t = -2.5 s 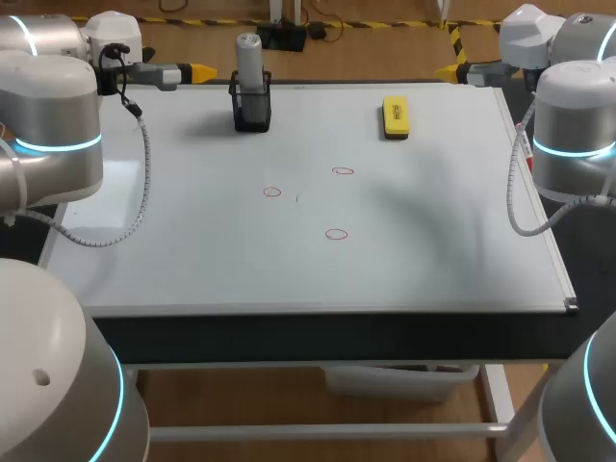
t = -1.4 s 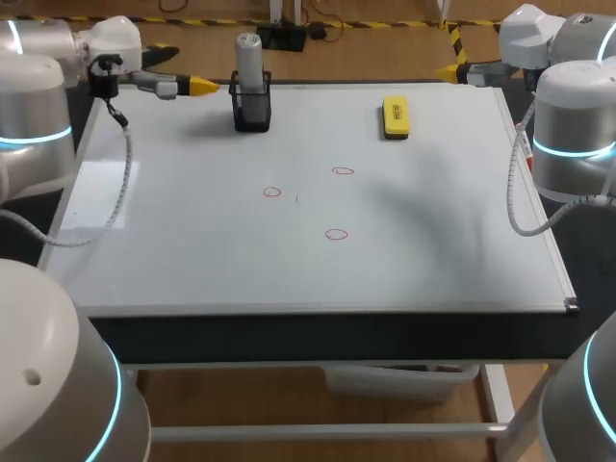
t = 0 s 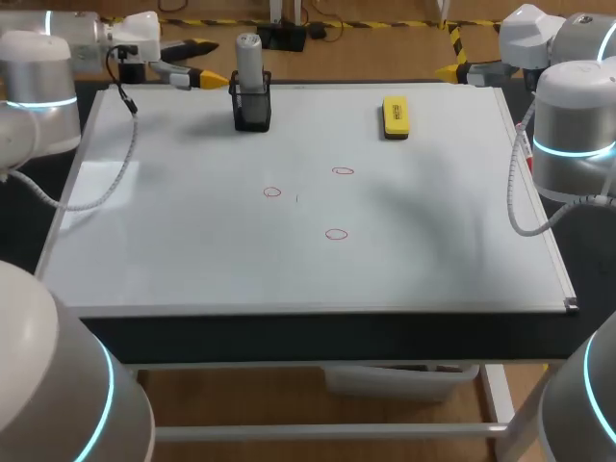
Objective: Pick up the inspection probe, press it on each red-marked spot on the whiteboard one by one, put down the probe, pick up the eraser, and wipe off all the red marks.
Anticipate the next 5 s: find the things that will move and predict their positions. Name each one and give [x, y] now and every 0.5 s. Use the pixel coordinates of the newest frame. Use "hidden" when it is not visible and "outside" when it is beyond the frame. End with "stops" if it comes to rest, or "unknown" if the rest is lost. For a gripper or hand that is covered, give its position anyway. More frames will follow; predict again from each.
grey inspection probe: [251, 78] [251, 78] [251, 78] [251, 77] [252, 76] [252, 74] [249, 64] [245, 51] [241, 38] [220, 39] [193, 53]
robot's left gripper: [222, 60] [233, 56] [250, 51] [258, 52] [260, 53] [261, 53] [258, 47] [258, 32] [248, 12] [227, 12] [199, 29]

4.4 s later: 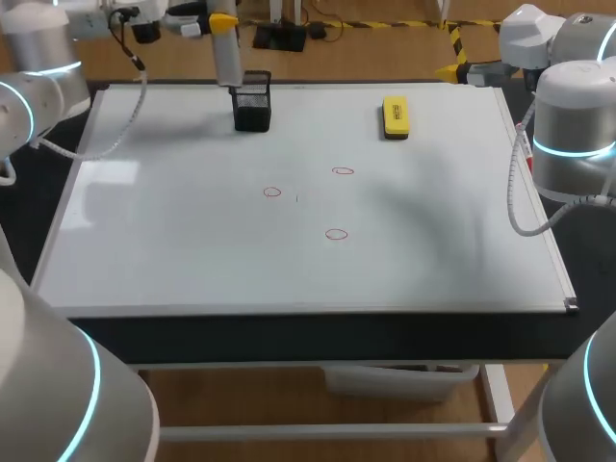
grey inspection probe: [225, 36] [197, 50] [176, 67] [169, 73] stops
robot's left gripper: [232, 9] [205, 25] [183, 42] [174, 49] stops
robot's right gripper: [466, 52] [466, 52] [466, 52] [466, 52] [466, 52] [466, 52] [460, 58] [455, 59] [447, 64] [437, 73] [428, 75]

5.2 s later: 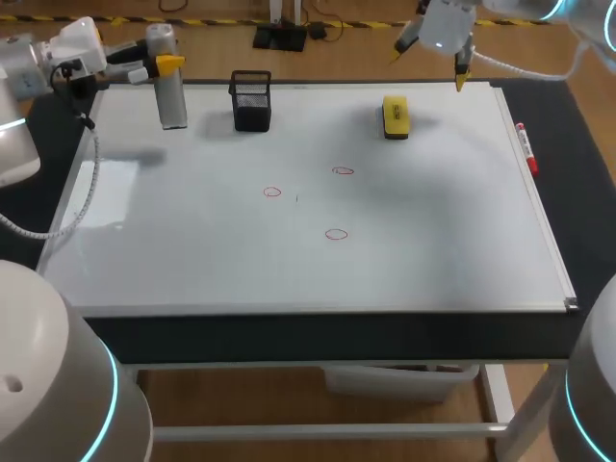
yellow whiteboard eraser: [396, 117] [396, 117] [396, 117] [396, 117] [396, 117] [396, 117] [396, 116] [397, 115] [409, 115] [445, 127] [471, 148]
robot's right gripper: [424, 77] [416, 78] [415, 78] [397, 96] [397, 110] [396, 113] [398, 117] [397, 119] [407, 114] [448, 131] [474, 152]

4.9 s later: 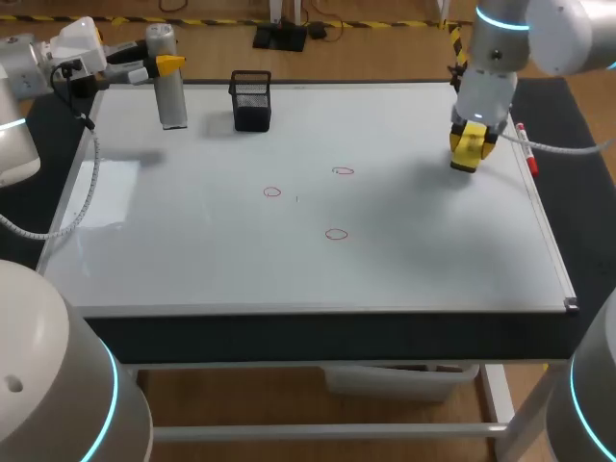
grey inspection probe: [167, 76] [167, 76] [167, 76] [203, 88] [239, 108] [254, 122] [269, 136] [269, 143] stops
robot's left gripper: [172, 50] [172, 50] [172, 50] [211, 62] [247, 84] [270, 107] [277, 114] [279, 121] [279, 127] stops

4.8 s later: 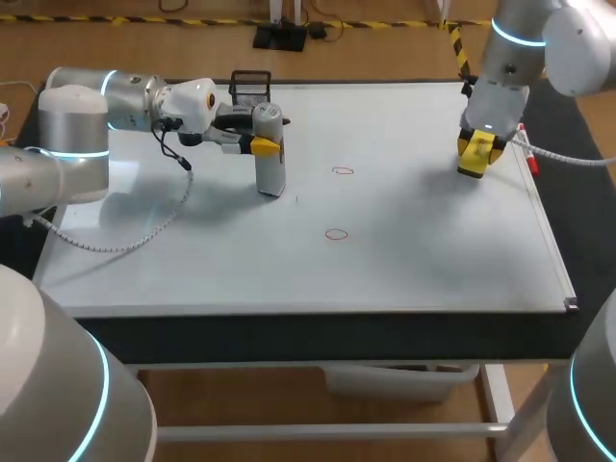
grey inspection probe: [269, 149] [267, 143] [257, 133] [227, 118] [188, 108] [163, 105] [157, 106] stops
yellow whiteboard eraser: [476, 154] [476, 154] [476, 154] [476, 154] [476, 154] [476, 154] [461, 152] [416, 152] [356, 158] [301, 165] [271, 170]
robot's left gripper: [278, 131] [278, 130] [269, 113] [236, 94] [193, 85] [166, 81] stops
robot's right gripper: [478, 155] [478, 155] [478, 155] [478, 155] [478, 155] [478, 155] [470, 155] [417, 154] [357, 159] [302, 168] [269, 170]

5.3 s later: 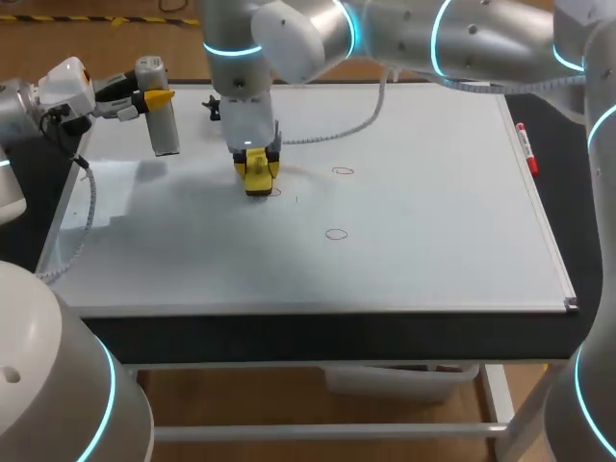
yellow whiteboard eraser: [257, 172] [247, 177] [253, 181] [259, 186] [275, 187] [287, 178] [314, 158] [368, 144] [423, 144] [471, 149] [475, 151]
robot's right gripper: [261, 173] [250, 177] [252, 183] [259, 185] [278, 185] [288, 182] [312, 158] [371, 143] [433, 143] [473, 151] [477, 152]

